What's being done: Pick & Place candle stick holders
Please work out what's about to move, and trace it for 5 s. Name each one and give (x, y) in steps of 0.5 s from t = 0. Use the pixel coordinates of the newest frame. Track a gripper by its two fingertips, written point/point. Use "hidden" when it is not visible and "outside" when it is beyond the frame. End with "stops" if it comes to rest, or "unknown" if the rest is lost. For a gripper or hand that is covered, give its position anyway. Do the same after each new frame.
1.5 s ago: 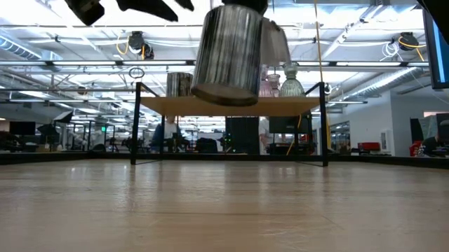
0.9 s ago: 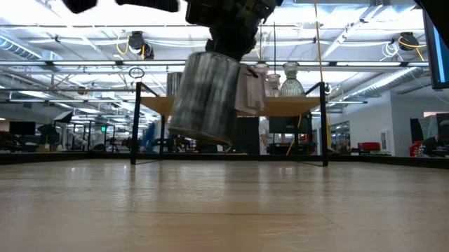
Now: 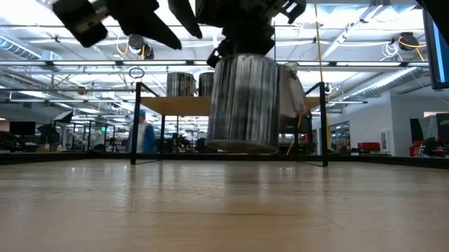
ribbed smoky glass candle holder with tag: (245, 104) (226, 83) (206, 63) (184, 39) (177, 25) (171, 14) (170, 18) (172, 28) (181, 38) (198, 39) (209, 23)
robot's left gripper: (204, 35)/(187, 47) (203, 34)/(191, 41) (190, 32)/(177, 37) outside outside outside outside outside outside outside outside
robot's right gripper: (233, 79)/(233, 79) (216, 65)/(216, 65) (213, 57)/(213, 57) (203, 35)/(203, 35) (193, 8)/(193, 8) (186, 11)/(186, 11) (187, 5)/(187, 5) (192, 22)/(192, 22) (193, 26)/(193, 26) (201, 33)/(201, 33) (210, 10)/(210, 10)

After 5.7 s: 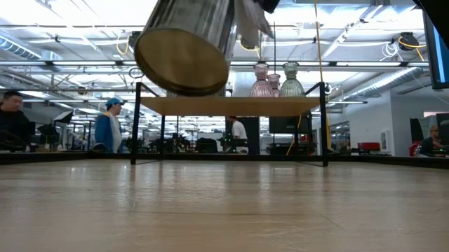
ribbed smoky glass candle holder with tag: (188, 37) (187, 67) (172, 76) (149, 71) (150, 69) (149, 69) (147, 69) (146, 69) (156, 93) (172, 139) (173, 141)
robot's left gripper: outside outside outside (141, 28)/(156, 8) (142, 7)/outside (128, 20)/(142, 2) (132, 40)/(146, 25) (126, 52)/(141, 39) (126, 57)/(132, 52) (124, 63)/(125, 63) (120, 59)/(120, 59)
robot's right gripper: (200, 21)/(200, 21) (196, 42)/(196, 42) (180, 60)/(180, 60) (167, 38)/(167, 38) (168, 43)/(168, 43) (168, 44)/(168, 44) (163, 39)/(163, 39) (163, 40)/(163, 40) (159, 35)/(159, 35) (169, 44)/(169, 44) (191, 62)/(191, 62)

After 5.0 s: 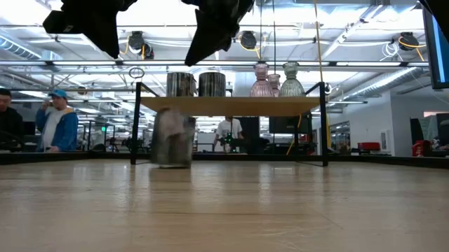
ribbed smoky glass candle holder with tag: (173, 141) (153, 141) (154, 141) (154, 141) (154, 141) (155, 141) (155, 141) (154, 141) (149, 141) (143, 141) (137, 140)
robot's left gripper: (120, 59)/(120, 59) (118, 57)/(118, 57) (119, 56)/(119, 56) (161, 65)/(170, 58) (162, 101)/(174, 98) (156, 110)/(167, 109) (154, 128)/(164, 130) (146, 130)/(154, 131) (142, 131)/(150, 132) (137, 132)/(145, 132) (141, 119)/(149, 119)
robot's right gripper: (191, 62)/(191, 62) (188, 60)/(188, 60) (181, 53)/(181, 54) (249, 85)/(248, 86) (271, 89)/(270, 90) (270, 89)/(269, 90) (268, 88)/(267, 90) (266, 88)/(265, 89) (266, 88)/(265, 89) (264, 88)/(263, 89) (259, 87)/(258, 88)

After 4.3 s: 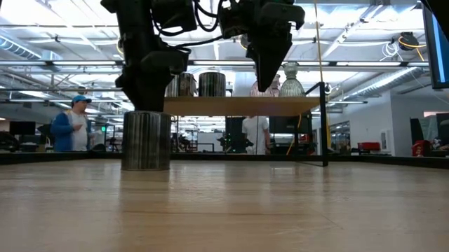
ribbed smoky glass candle holder with tag: (146, 141) (140, 140) (134, 140) (129, 140) stops
robot's left gripper: (139, 132)/(147, 132) (140, 127)/(148, 127) (137, 121)/(145, 120) (134, 119)/(142, 119) (132, 119)/(140, 118) (135, 117)/(142, 118) (138, 100)/(145, 96) (128, 106)/(135, 103) (122, 117)/(129, 116) (132, 122)/(137, 121) (131, 123)/(133, 123)
robot's right gripper: (265, 88)/(264, 89) (261, 88)/(260, 89) (261, 87)/(260, 88) (260, 87)/(259, 88) (257, 86)/(256, 88) (254, 86)/(253, 87) stops

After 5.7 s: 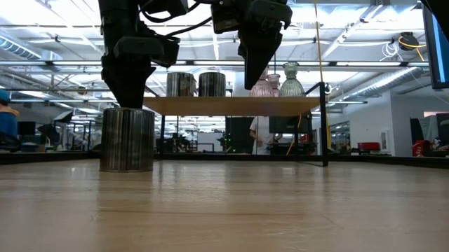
ribbed smoky glass candle holder with tag: (127, 139) (122, 139) (122, 139) (121, 139) (114, 129) (115, 96) (134, 51) (162, 42) (180, 60) (195, 73) (195, 79)
robot's left gripper: (125, 124)/(129, 123) (116, 124)/(119, 124) (117, 124)/(119, 124) (118, 124)/(119, 124) (120, 110)/(121, 110) (119, 83)/(120, 83) (135, 35)/(136, 34) (161, 27)/(162, 25) (178, 48)/(179, 47) (194, 60)/(196, 60) (193, 64)/(194, 63)
robot's right gripper: (251, 86)/(251, 87) (251, 86)/(251, 87) (251, 86)/(251, 87) (251, 86)/(251, 87) (250, 85)/(250, 87) (263, 87)/(261, 88) (277, 55)/(276, 57) (310, 45)/(309, 49) (322, 55)/(321, 60) stops

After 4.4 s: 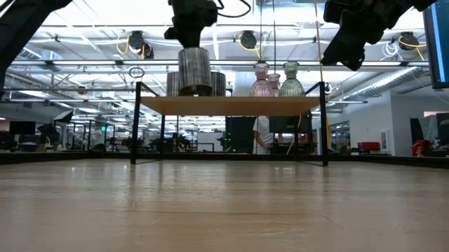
ribbed smoky glass candle holder with tag: (195, 72) (195, 78) (194, 82) stops
robot's left gripper: (195, 57)/(196, 56) (193, 64)/(194, 63) (196, 73)/(197, 72) (195, 73)/(198, 72) (194, 69)/(196, 68) (192, 64)/(199, 61) (164, 12)/(172, 4) outside outside (126, 11)/outside (115, 22)/outside
robot's right gripper: (322, 56)/(321, 60) (322, 56)/(321, 60) (322, 55)/(321, 60) (322, 55)/(321, 60) (322, 55)/(321, 60) (322, 55)/(321, 60) (322, 56)/(322, 61) (323, 56)/(323, 61) (335, 53)/(334, 58) (357, 49)/(356, 55) (359, 42)/(358, 47)

